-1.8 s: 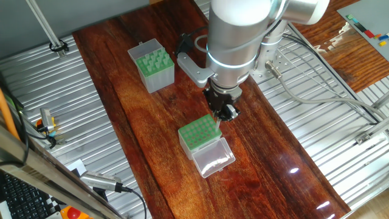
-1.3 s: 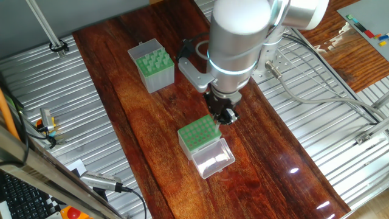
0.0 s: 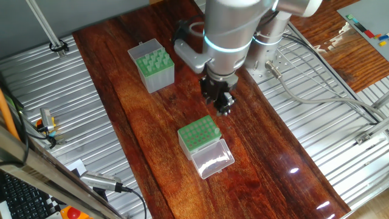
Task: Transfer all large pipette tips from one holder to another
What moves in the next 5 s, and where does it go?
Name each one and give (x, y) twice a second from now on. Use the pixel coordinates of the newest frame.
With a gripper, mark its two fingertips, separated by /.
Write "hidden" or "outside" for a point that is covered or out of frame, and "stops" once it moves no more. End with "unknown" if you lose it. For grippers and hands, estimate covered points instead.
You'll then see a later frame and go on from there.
gripper: (220, 113)/(208, 101) (214, 111)/(212, 109) (196, 95)/(196, 95) (193, 91)/(193, 91) (175, 81)/(175, 81) (167, 77)/(164, 75) (162, 73)/(158, 70) (152, 69)/(148, 66) (154, 69)/(146, 64) (143, 65)/(139, 62) (143, 65)/(140, 62)

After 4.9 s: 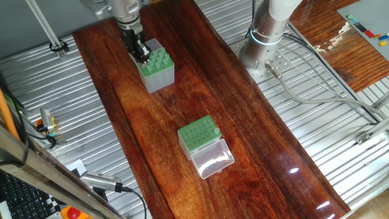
large translucent pipette tip: (152, 75) (152, 75) (152, 75) (152, 75) (152, 75) (152, 75) (152, 75) (152, 72) (152, 66) (151, 63) (150, 60)
gripper: (143, 65)/(140, 62) (144, 65)/(141, 62) (148, 67)/(145, 63) (148, 69)/(145, 66) (150, 70)/(147, 67) (150, 70)/(147, 67) (150, 71)/(147, 68) (149, 67)/(147, 66) (150, 58)/(148, 56) (148, 51)/(146, 50) (147, 50)/(145, 49)

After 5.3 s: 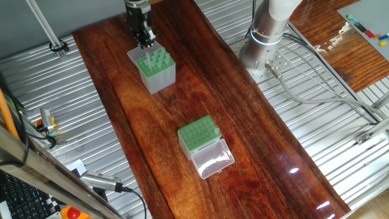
large translucent pipette tip: (149, 59) (147, 56) (146, 54) (145, 53) (147, 55) (153, 64) (162, 74) (169, 80) (179, 87) (181, 88) (201, 96)
gripper: (146, 49)/(144, 48) (145, 48)/(143, 46) (143, 45)/(141, 43) (143, 44)/(141, 43) (143, 45)/(142, 44) (157, 61)/(155, 59) (160, 64)/(158, 63) (168, 70)/(166, 69) (180, 78)/(178, 77) (181, 79)/(179, 78) (203, 88)/(200, 86)

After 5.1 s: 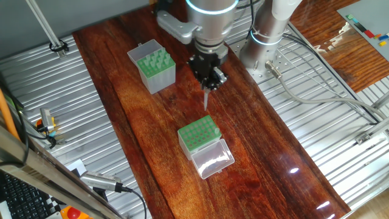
large translucent pipette tip: (206, 99) (206, 99) (210, 103) (213, 108) (215, 111) (216, 114) (216, 116) (216, 117) (215, 119) (213, 121) (212, 124)
gripper: (206, 89)/(204, 87) (206, 90)/(204, 88) (212, 94)/(209, 92) (216, 100)/(213, 98) (218, 103)/(215, 101) (218, 105)/(216, 104) (218, 107)/(216, 105) (218, 108)/(216, 107) (217, 110)/(215, 108) (216, 112)/(214, 110) (215, 114)/(213, 113)

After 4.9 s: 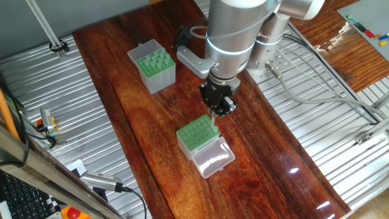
large translucent pipette tip: (212, 123) (211, 127) (211, 130) stops
gripper: (215, 114)/(213, 112) (214, 116)/(212, 114) (215, 117)/(211, 113) (213, 107)/(208, 102) (210, 106)/(210, 106) (202, 98)/(202, 98) (188, 84)/(188, 84) (188, 83)/(188, 83) (183, 81)/(183, 81) (162, 66)/(162, 66) (162, 66)/(162, 66)

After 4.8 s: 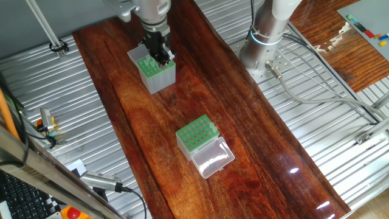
gripper: (162, 66)/(162, 66) (162, 66)/(162, 66) (151, 55)/(151, 55) (148, 52)/(148, 52) (149, 54)/(146, 51) (140, 47)/(137, 43) (142, 48)/(137, 41) (146, 53)/(142, 46) (144, 56)/(141, 52) (144, 56)/(141, 52) (144, 61)/(141, 58)

